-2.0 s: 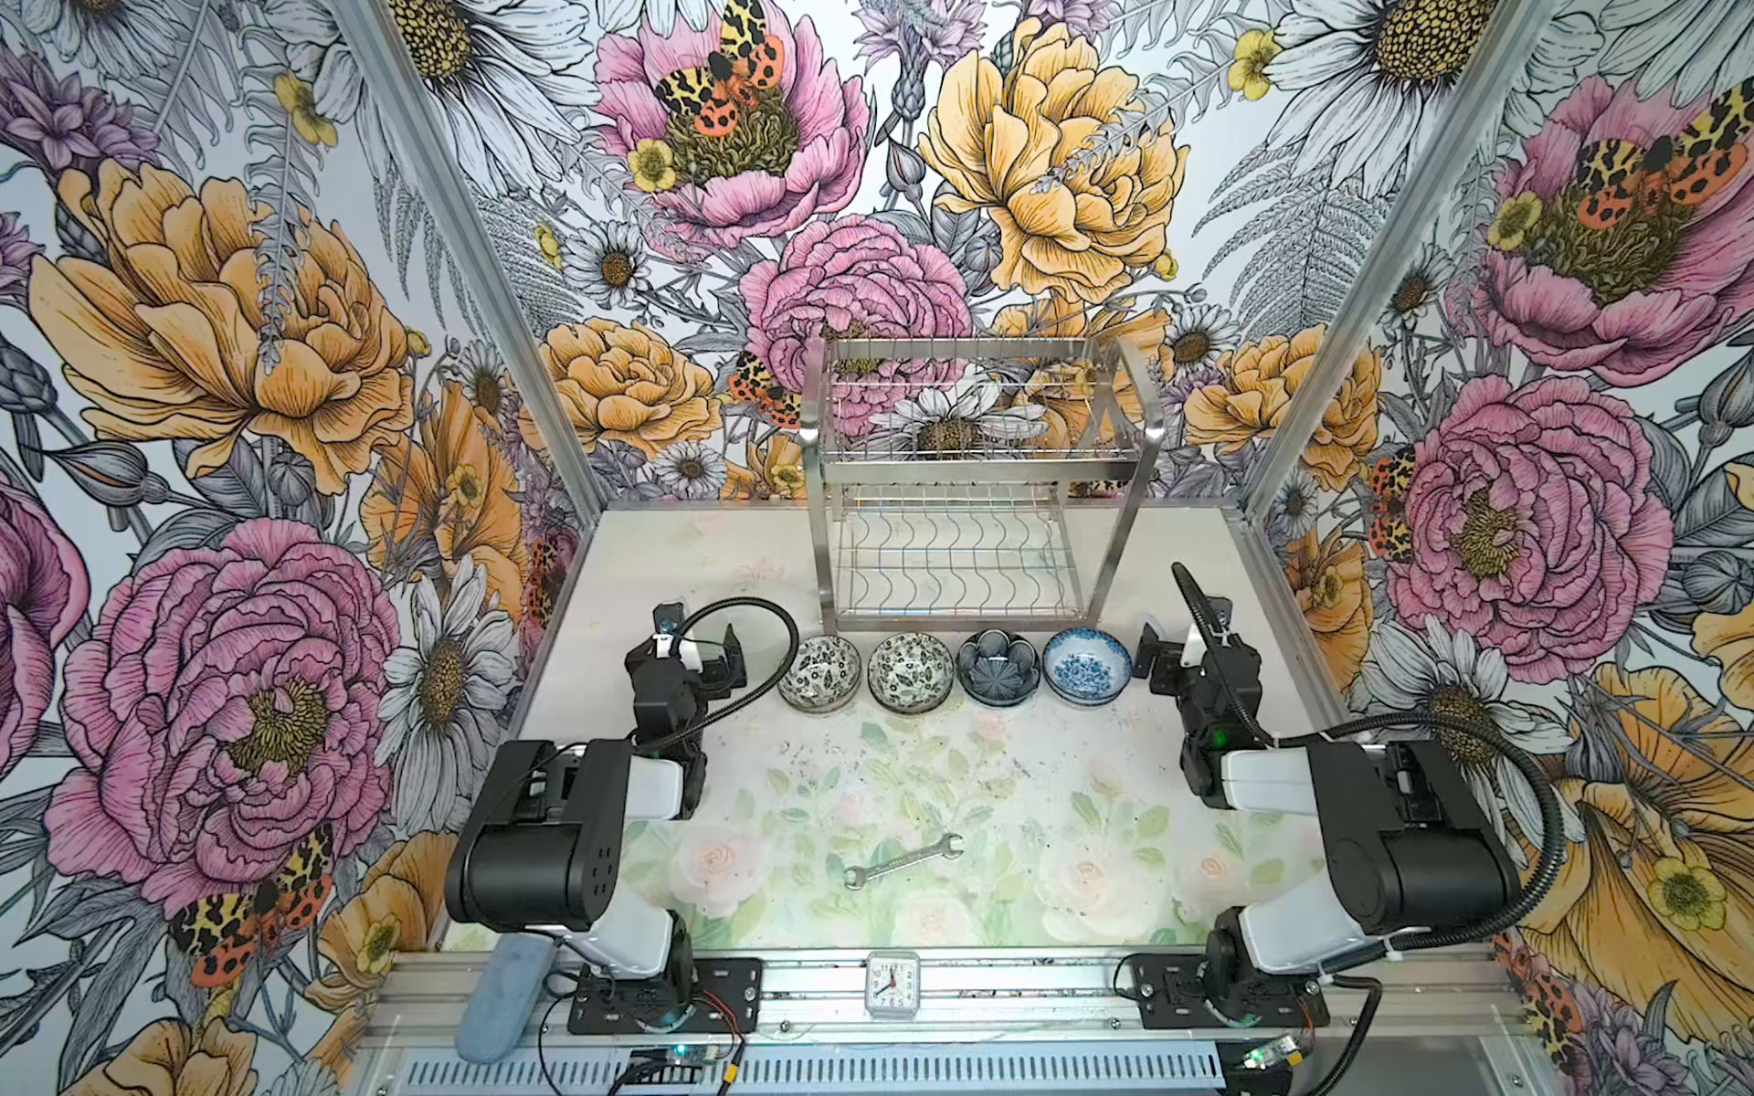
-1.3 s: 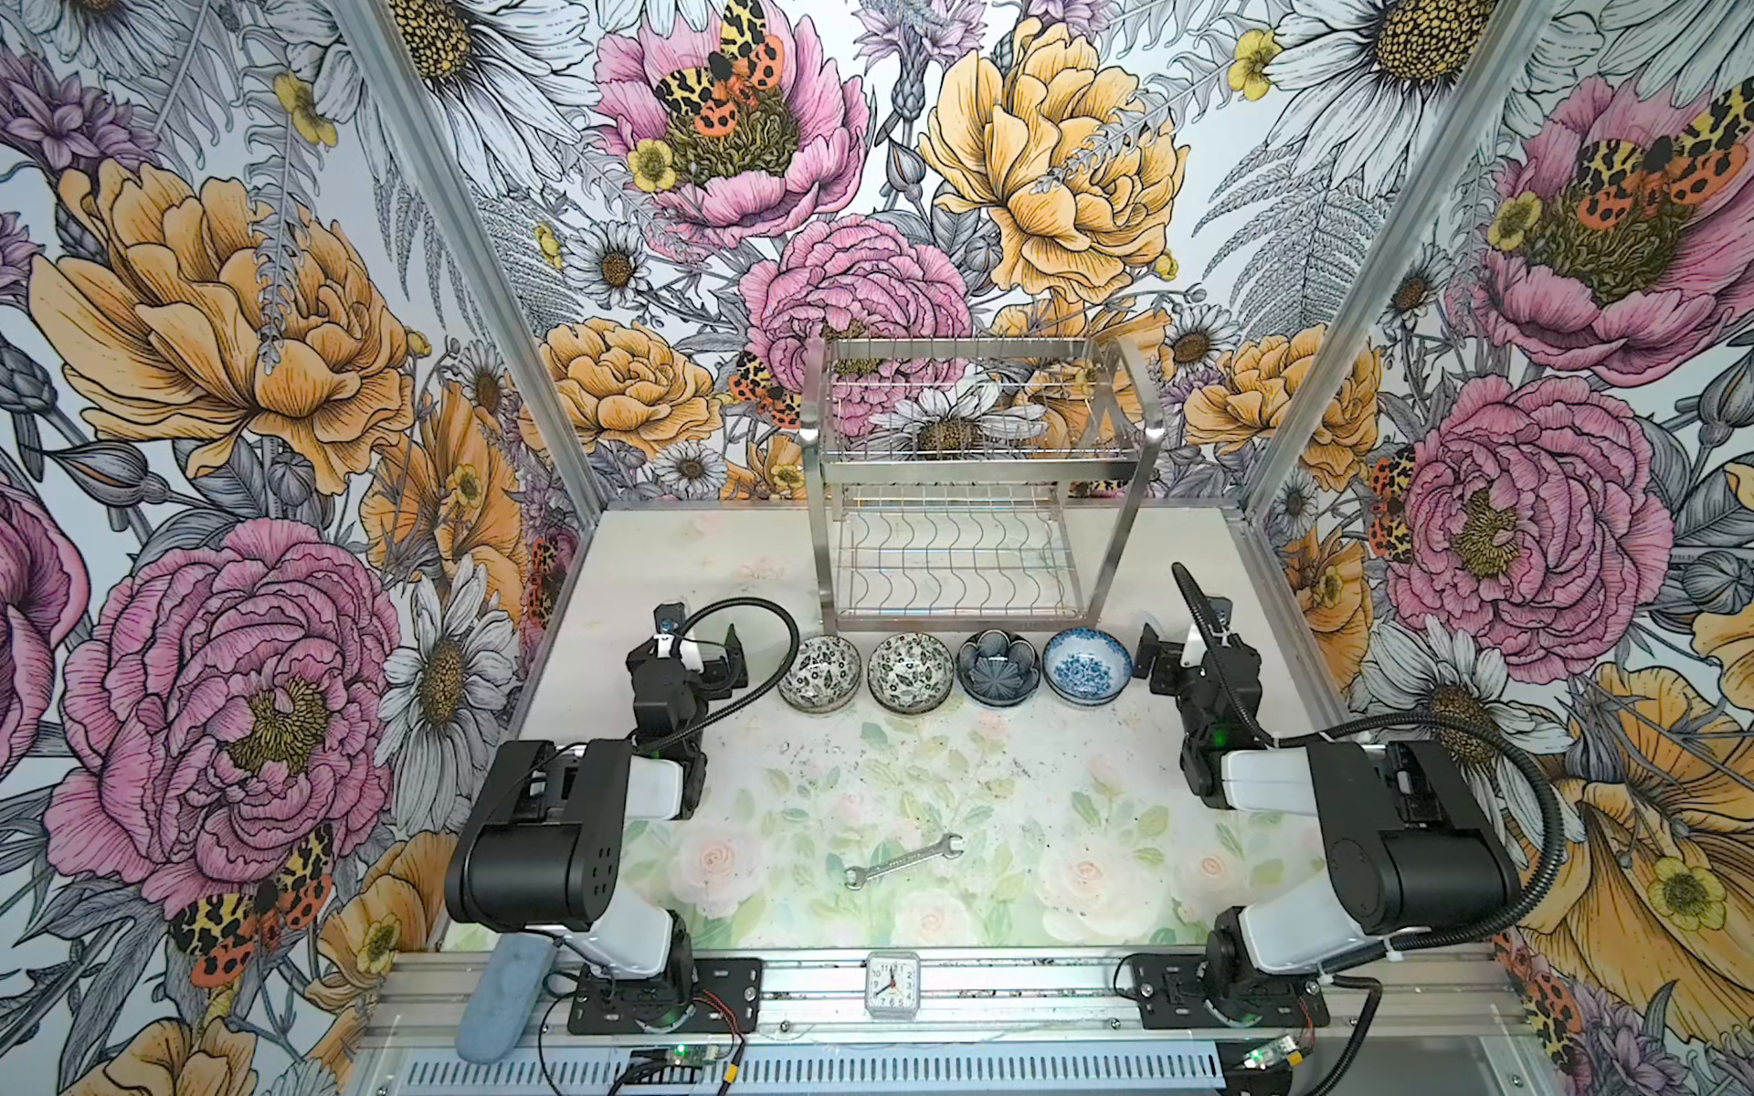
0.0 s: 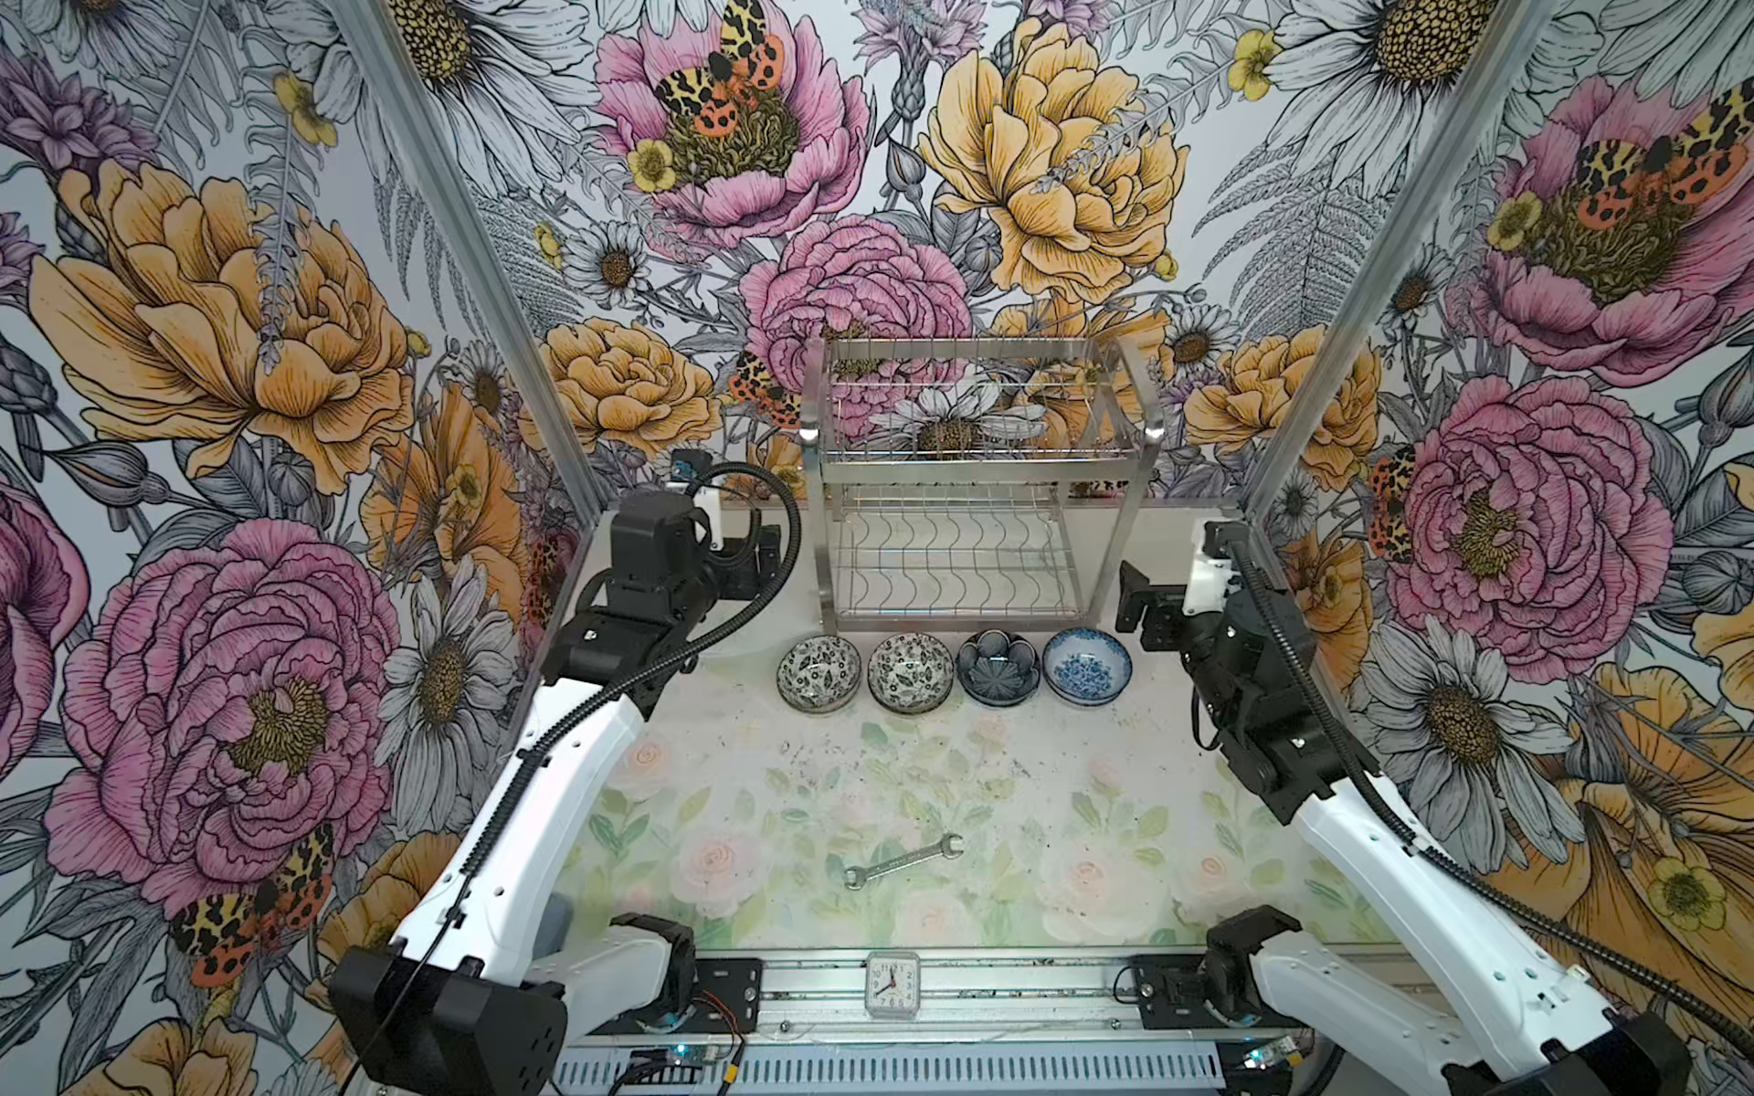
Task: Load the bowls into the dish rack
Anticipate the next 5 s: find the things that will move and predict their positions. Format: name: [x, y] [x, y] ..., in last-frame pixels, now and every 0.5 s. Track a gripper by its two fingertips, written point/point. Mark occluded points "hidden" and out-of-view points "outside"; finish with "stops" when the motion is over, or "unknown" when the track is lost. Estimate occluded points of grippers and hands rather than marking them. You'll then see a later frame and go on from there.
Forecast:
left gripper: [754, 510]/[776, 526] [726, 539]/[762, 569] [735, 565]/[768, 597] [753, 606]/[788, 635] [776, 633]/[808, 659] [787, 658]/[812, 674] [780, 671]/[804, 674] stops
right gripper: [1124, 564]/[1151, 586] [966, 592]/[996, 591] [869, 623]/[902, 608] [866, 631]/[898, 616] [902, 616]/[932, 607] [915, 625]/[945, 614] [922, 627]/[952, 616] stops

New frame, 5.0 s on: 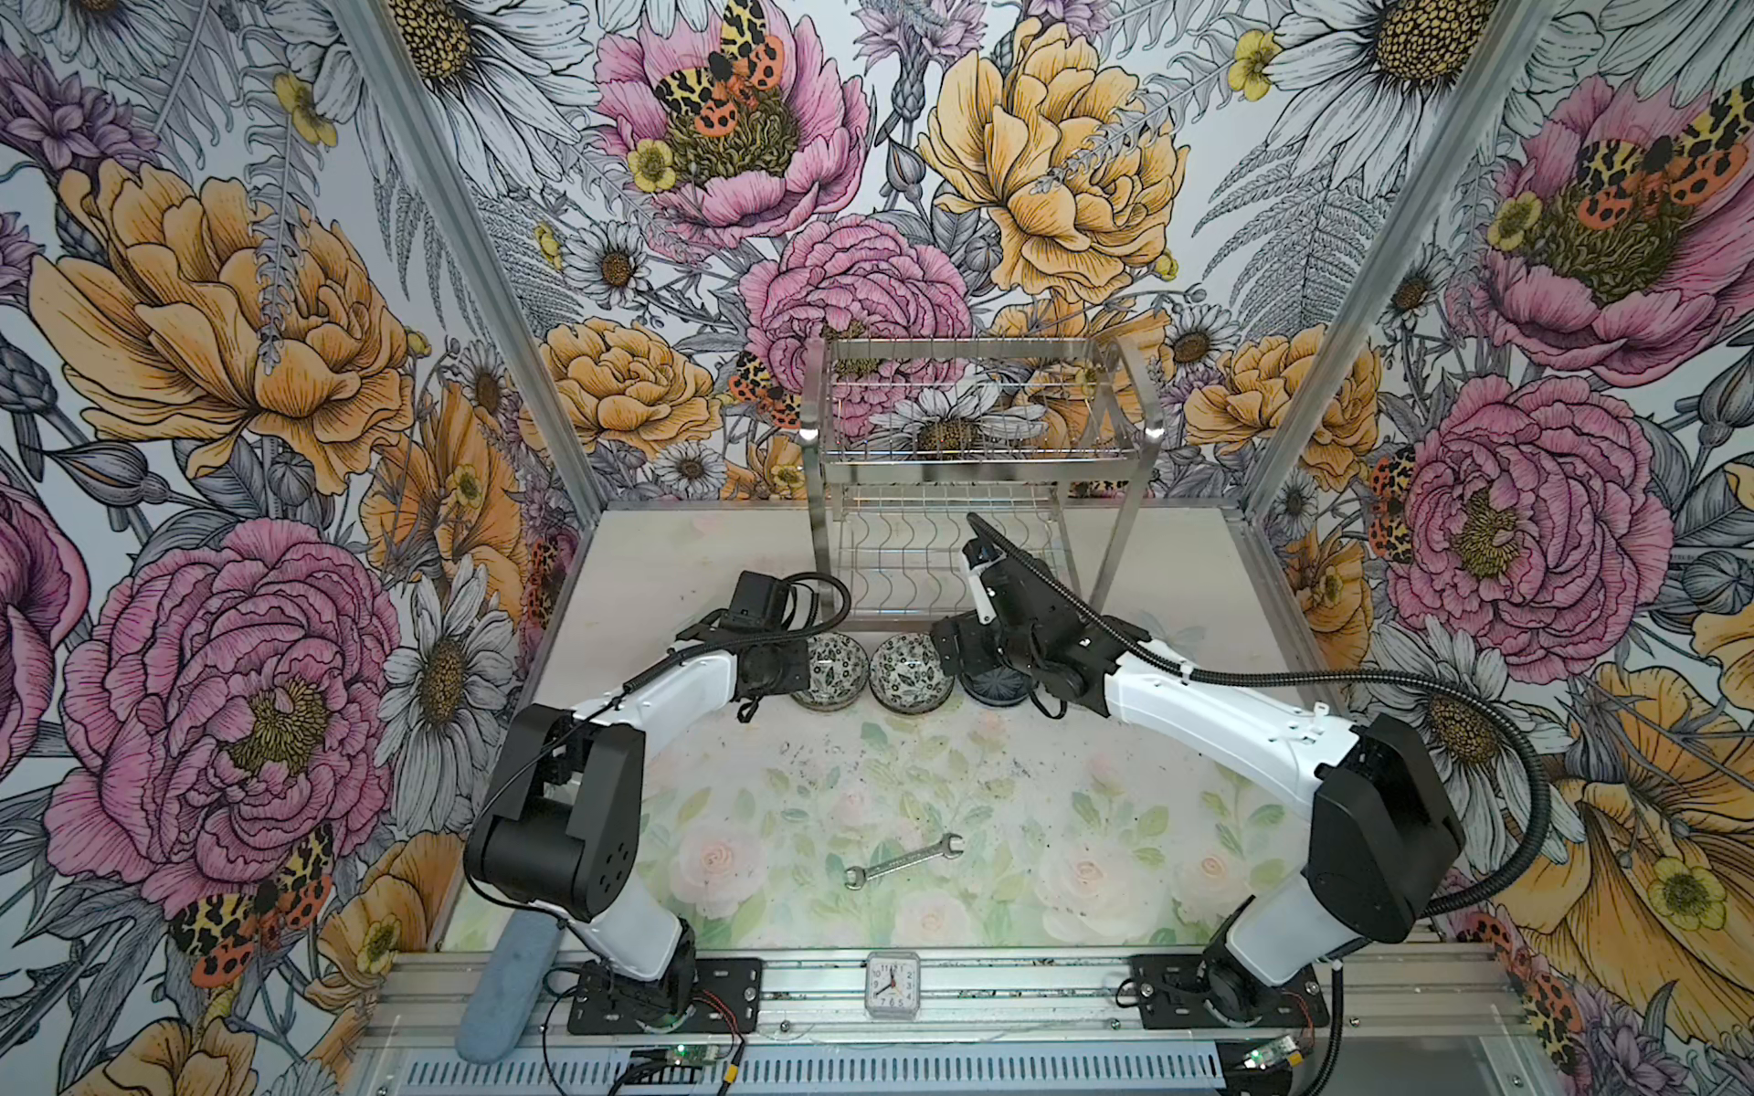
black floral bowl with pink outside: [828, 669] [817, 669] [819, 669] [822, 669] [822, 669] [822, 669] [822, 669] [822, 669] [822, 669] [817, 641] [865, 626]
left gripper: [786, 674]/[808, 671] [781, 677]/[803, 674] [781, 677]/[803, 674] [781, 677]/[803, 674] [778, 677]/[803, 674] [773, 674]/[800, 669] [773, 674]/[801, 669] [784, 677]/[806, 671] [789, 674]/[803, 671] [778, 649]/[792, 647] [840, 635]/[854, 633]

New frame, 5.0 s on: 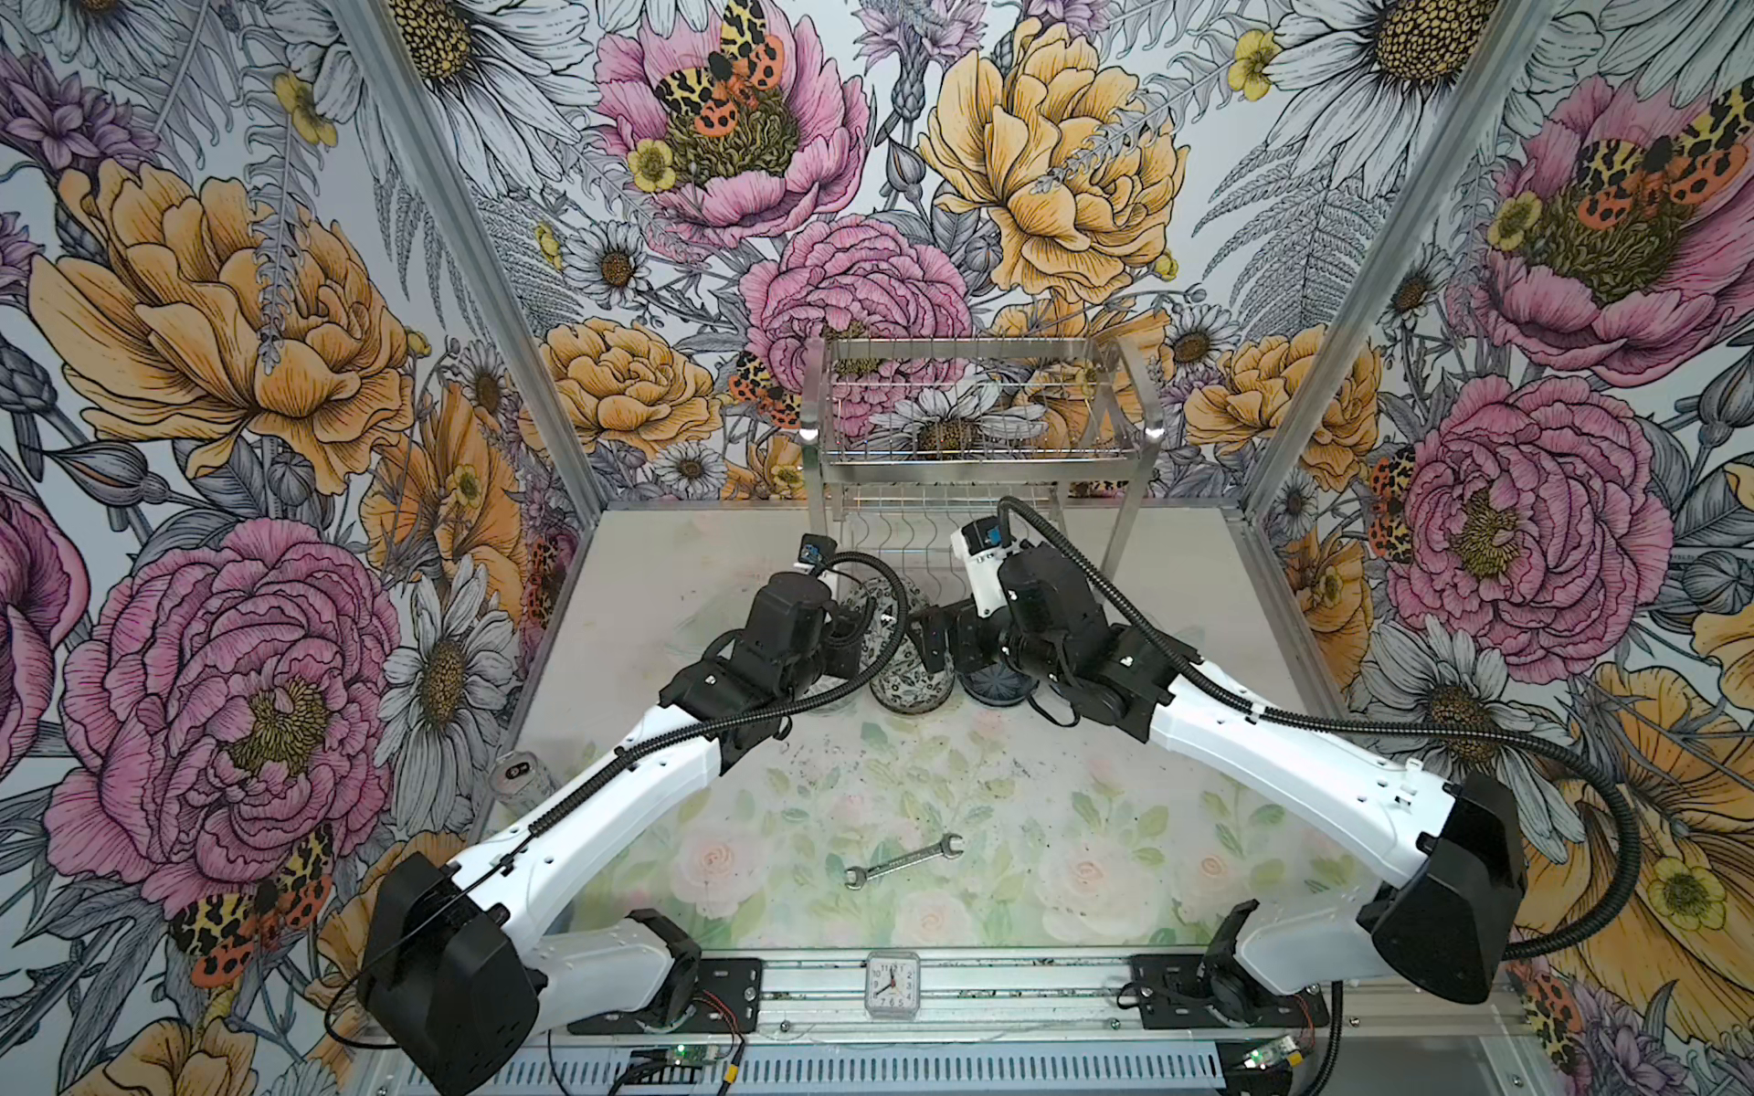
black floral bowl with pink outside: [863, 627] [896, 612] [919, 598] [932, 605] [942, 616] [956, 619] [992, 622] [1006, 601] [1017, 576] [1017, 542] [1026, 515]
left gripper: [839, 636]/[852, 633] [860, 629]/[874, 626] [878, 619]/[892, 619] [891, 621]/[904, 621] [898, 627]/[912, 627] [896, 604]/[920, 617] [840, 570]/[857, 601] [806, 556]/[827, 590] [778, 546]/[803, 582] stops
right gripper: [910, 630]/[932, 611] [929, 615]/[951, 598] [943, 605]/[965, 593] [956, 611]/[974, 602] [964, 616]/[978, 611] [977, 619]/[991, 614] [1007, 624]/[1020, 619] [1014, 593]/[1029, 589] [1020, 561]/[1036, 558] [1020, 535]/[1036, 533] [1029, 515]/[1045, 512]

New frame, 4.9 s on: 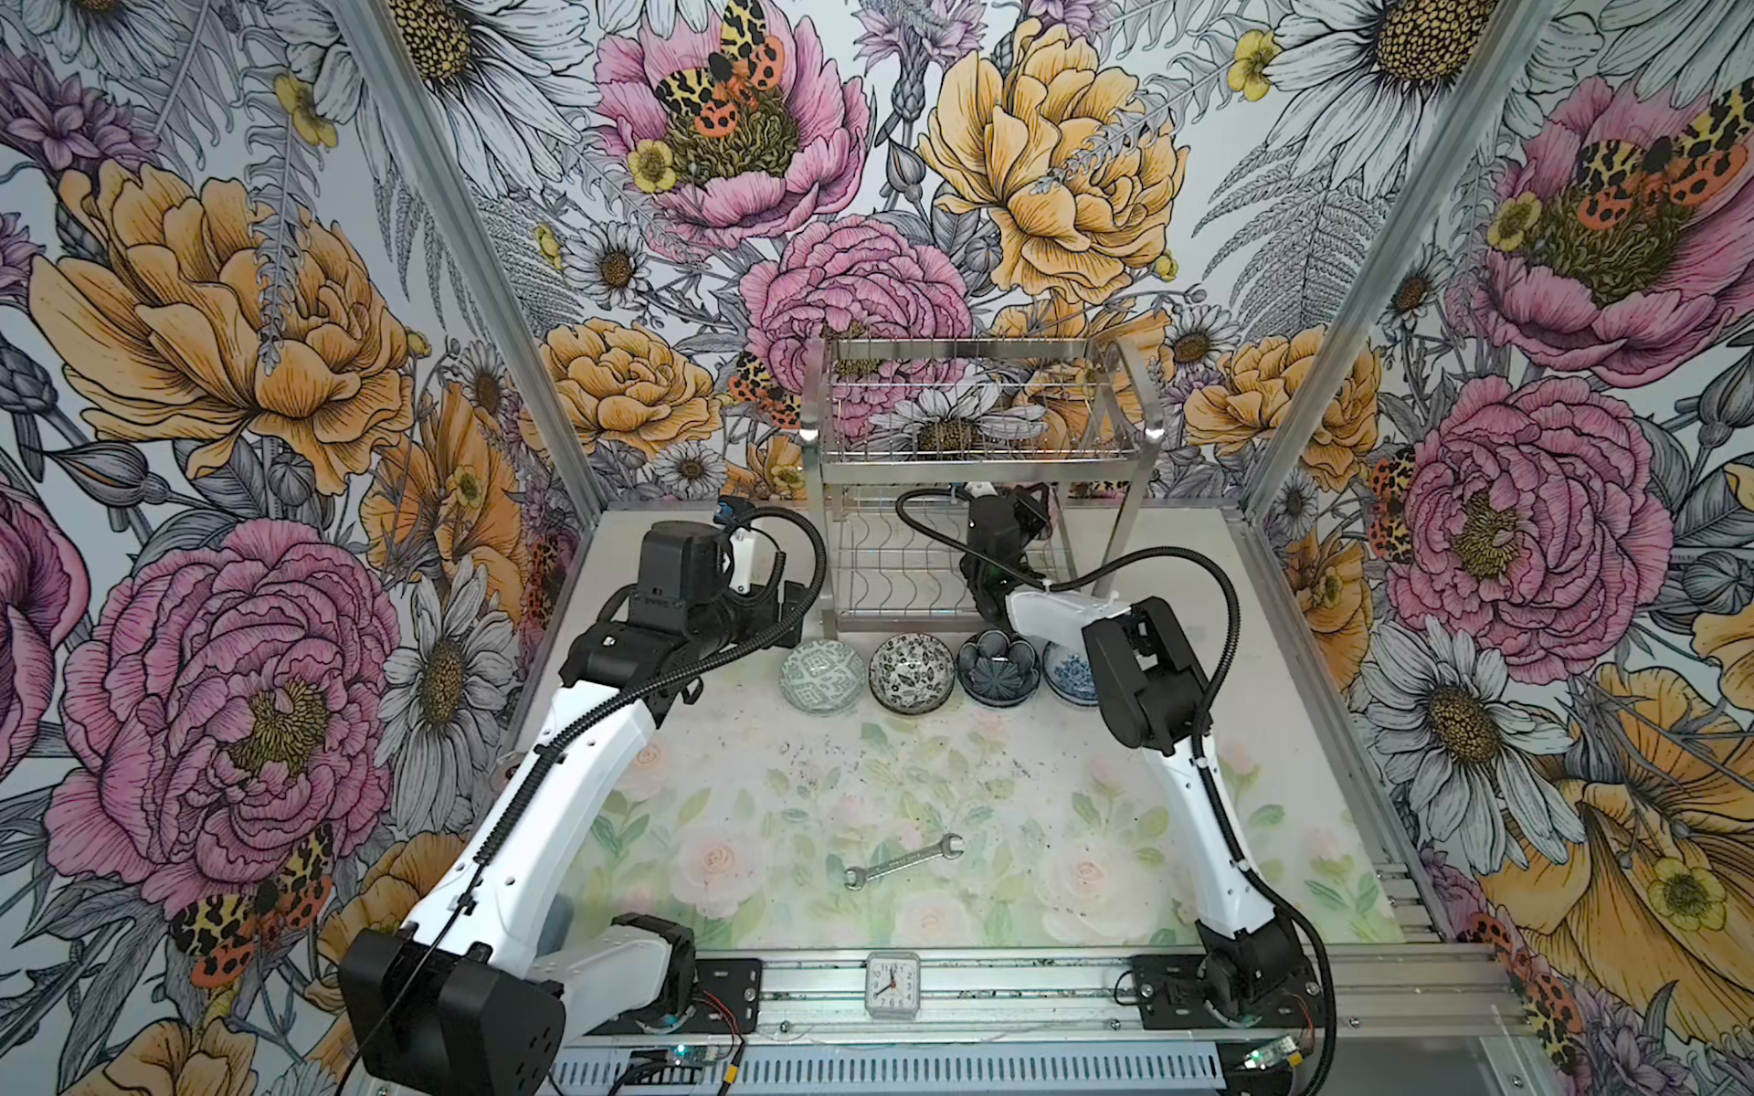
left gripper: [778, 553]/[806, 589] [778, 553]/[806, 589] [778, 553]/[806, 589] [778, 553]/[806, 589] [778, 553]/[806, 589] [778, 553]/[806, 589] [804, 559]/[828, 597] [847, 579]/[866, 620] [879, 608]/[895, 651] [888, 626]/[903, 667] [888, 639]/[906, 673]
right gripper: [1028, 515]/[1044, 512] [1036, 512]/[1052, 510] [1039, 510]/[1055, 507] [1030, 512]/[1047, 510] [1023, 505]/[1059, 503] [995, 514]/[1035, 529] [969, 563]/[1007, 567] [988, 623]/[1020, 611] [1035, 643]/[1064, 635] stops

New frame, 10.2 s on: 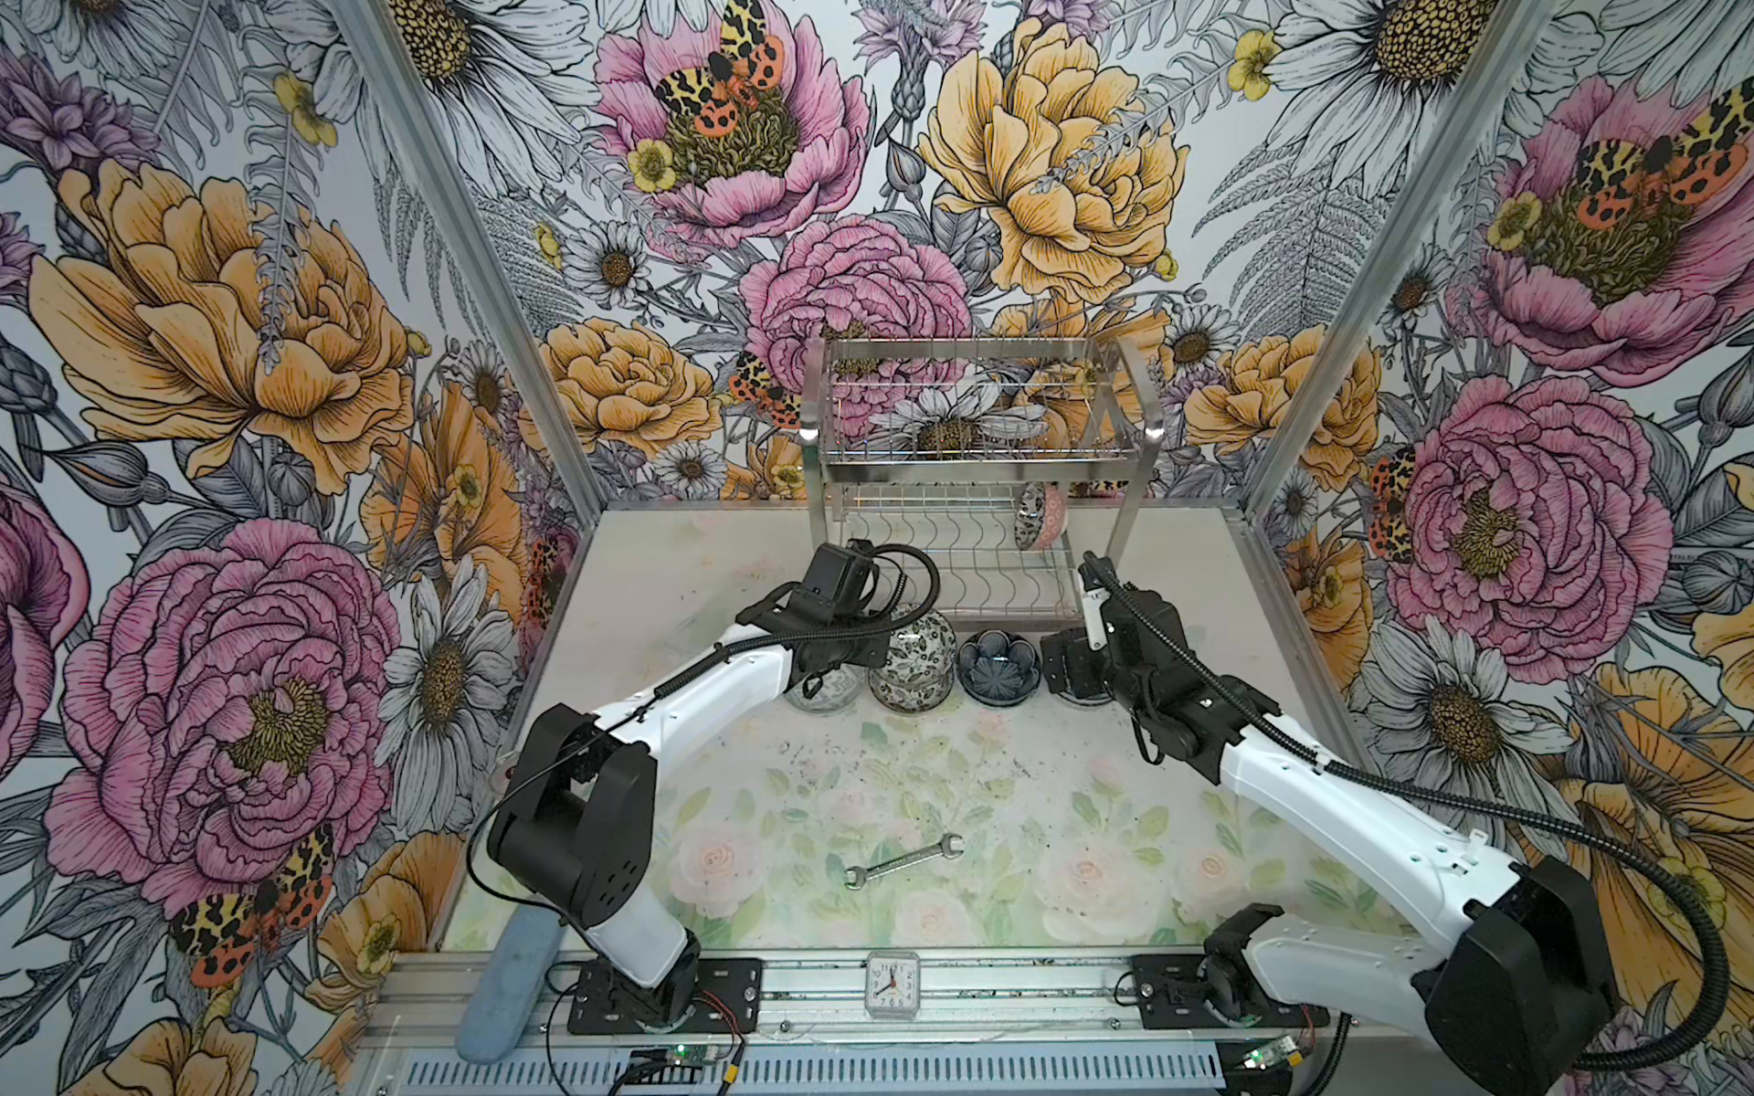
green leaf-patterned bowl: [913, 652] [926, 619] [949, 615] [953, 618] [963, 620] [975, 623] [985, 619] [1019, 614] [1044, 597] [1050, 579] [1043, 568]
left gripper: [877, 652]/[891, 652] [885, 627]/[899, 630] [905, 622]/[919, 625] [911, 624]/[925, 626] [918, 621]/[932, 626] [918, 595]/[937, 616] [884, 542]/[914, 588] [824, 536]/[853, 579] [810, 540]/[837, 583] stops
right gripper: [1042, 641]/[1069, 633] [1030, 644]/[1061, 636] [989, 623]/[1016, 612] [975, 619]/[999, 608] [985, 621]/[1002, 612] [997, 619]/[1010, 614] [1004, 619]/[1018, 614] [1039, 605]/[1055, 598] [1072, 575]/[1090, 568] [1068, 558]/[1085, 552] [1060, 548]/[1076, 543]

